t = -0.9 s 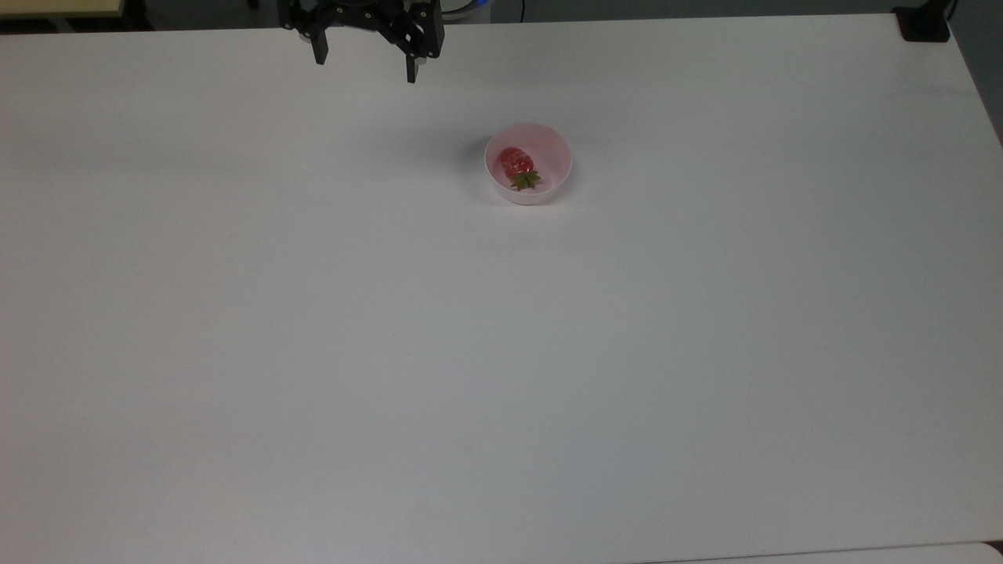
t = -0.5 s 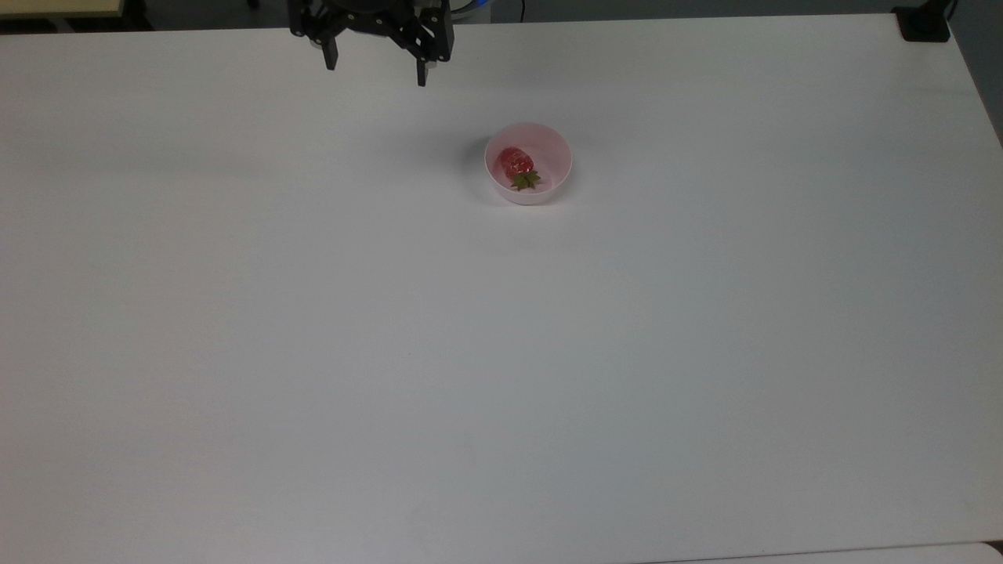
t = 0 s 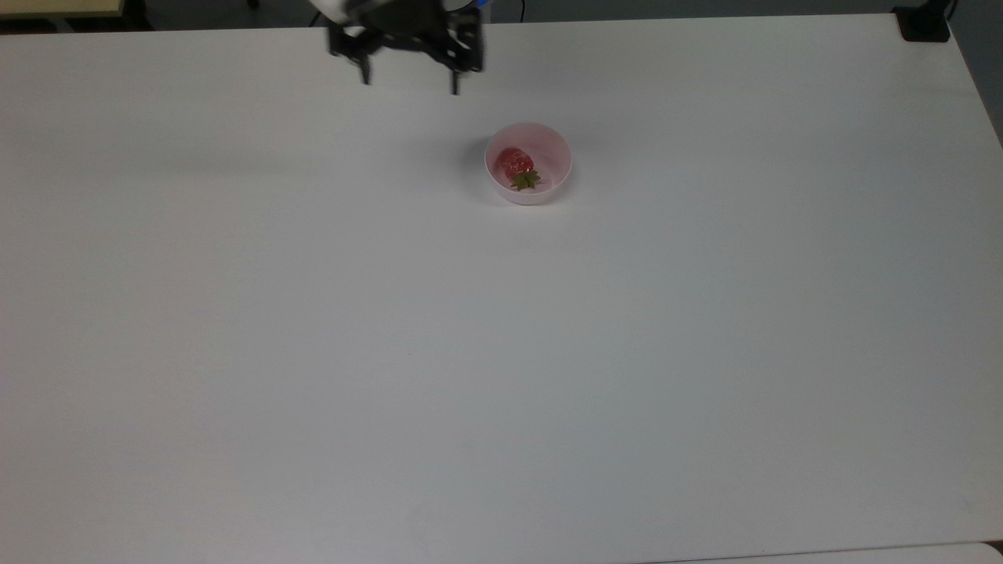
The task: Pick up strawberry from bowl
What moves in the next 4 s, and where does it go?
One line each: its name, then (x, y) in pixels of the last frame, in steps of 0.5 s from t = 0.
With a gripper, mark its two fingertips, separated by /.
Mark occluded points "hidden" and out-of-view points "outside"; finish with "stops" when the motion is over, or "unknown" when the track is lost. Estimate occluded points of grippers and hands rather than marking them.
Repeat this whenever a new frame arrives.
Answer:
red strawberry: (519, 168) (519, 168) (519, 168) (525, 169) (530, 168) (526, 145) (383, 151) (348, 171) (333, 164)
black robot gripper: (367, 83)/(454, 94) (475, 139)/(544, 141) (502, 174)/(559, 177) (507, 177)/(551, 177) (511, 178)/(545, 176) (506, 156)/(541, 153) (367, 160)/(402, 162) (320, 164)/(370, 169) (297, 108)/(379, 118)

